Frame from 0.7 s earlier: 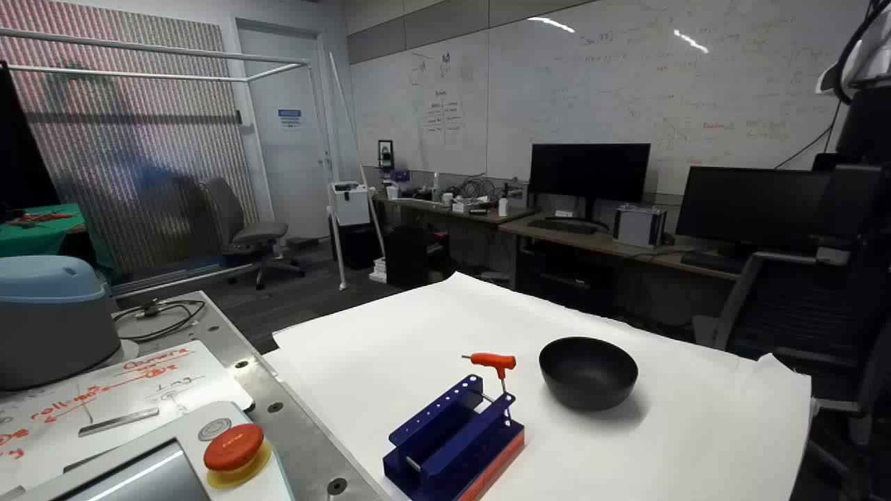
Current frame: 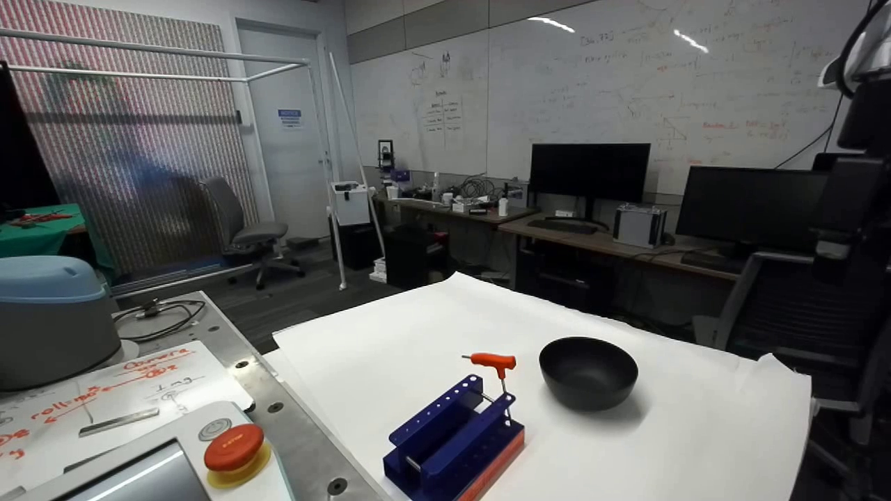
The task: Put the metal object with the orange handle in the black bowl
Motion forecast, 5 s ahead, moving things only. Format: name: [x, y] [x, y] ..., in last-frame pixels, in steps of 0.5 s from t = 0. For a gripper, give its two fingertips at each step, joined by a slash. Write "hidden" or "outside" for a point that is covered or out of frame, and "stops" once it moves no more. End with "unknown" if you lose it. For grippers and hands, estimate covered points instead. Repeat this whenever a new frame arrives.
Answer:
orange-handled hex key: [497, 374] [497, 374] [497, 374] [497, 374] [497, 374] [497, 374] [502, 377] [509, 349] [538, 327] [583, 327] [565, 356]
gripper: [862, 275]/[824, 284] [758, 274]/[713, 286] [597, 288]/[551, 309] [539, 297]/[497, 322] [518, 328]/[478, 354] [523, 348]/[492, 371] [513, 369]/[504, 377] [511, 356]/[502, 363] [543, 299]/[533, 305] [591, 322]/[581, 328] [596, 340]/[576, 351]

